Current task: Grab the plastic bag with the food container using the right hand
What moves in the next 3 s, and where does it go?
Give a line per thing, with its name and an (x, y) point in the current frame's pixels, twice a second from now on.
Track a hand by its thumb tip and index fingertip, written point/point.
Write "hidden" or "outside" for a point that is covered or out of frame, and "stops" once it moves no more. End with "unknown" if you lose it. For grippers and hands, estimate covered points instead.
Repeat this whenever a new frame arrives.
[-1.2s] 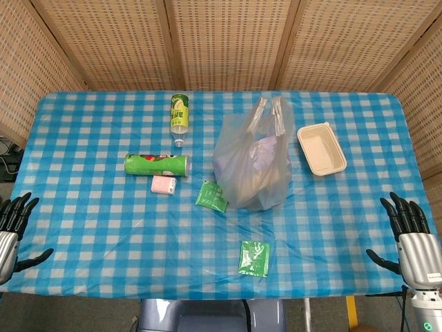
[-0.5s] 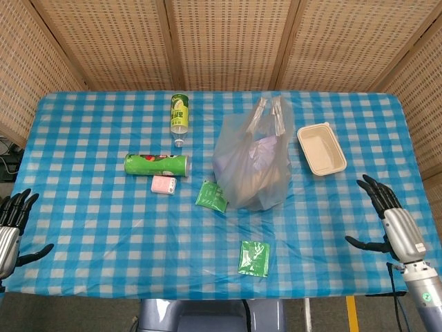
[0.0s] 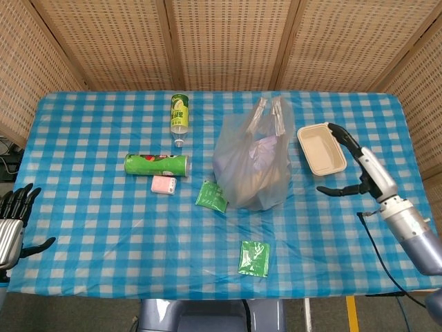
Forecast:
translucent plastic bag with food container: (253, 159) (253, 159) (250, 160) (244, 162) (242, 163) (237, 161) (224, 167)
green sachet: (212, 196) (212, 196) (212, 196) (212, 196) (211, 197) (208, 199) (191, 207)
left robot hand: (55, 239)/(40, 189) (53, 234)/(37, 184) (49, 231)/(32, 182) (47, 229)/(28, 180) stops
right robot hand: (318, 188)/(332, 133) (282, 168)/(293, 123) (243, 164)/(237, 125) (216, 153)/(222, 134) (209, 153)/(210, 139) (200, 138)/(199, 138) (200, 132)/(211, 149)

